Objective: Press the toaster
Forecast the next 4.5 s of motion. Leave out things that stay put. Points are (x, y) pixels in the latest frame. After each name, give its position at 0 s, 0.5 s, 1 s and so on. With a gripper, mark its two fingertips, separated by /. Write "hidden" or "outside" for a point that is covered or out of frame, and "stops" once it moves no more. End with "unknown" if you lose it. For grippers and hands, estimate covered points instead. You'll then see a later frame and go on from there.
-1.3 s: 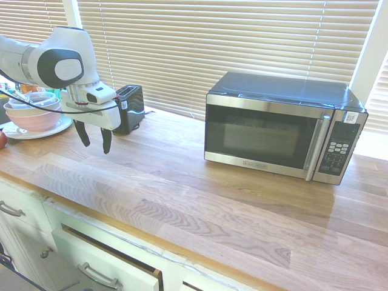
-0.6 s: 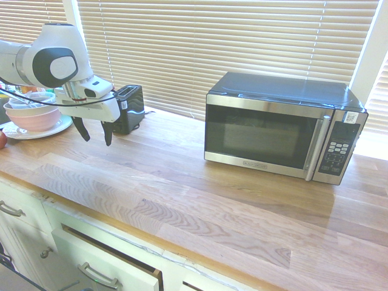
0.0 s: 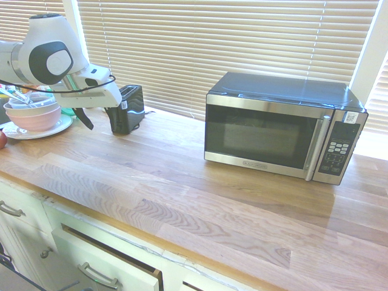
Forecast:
gripper: (114, 126)/(93, 126) (124, 105)/(102, 109) (125, 94)/(105, 99) (117, 100)/(97, 103) (118, 97)/(98, 99) (117, 94)/(103, 96) (115, 94)/(109, 95) (113, 95)/(113, 95) (113, 98)/(113, 98) (114, 107)/(114, 107)

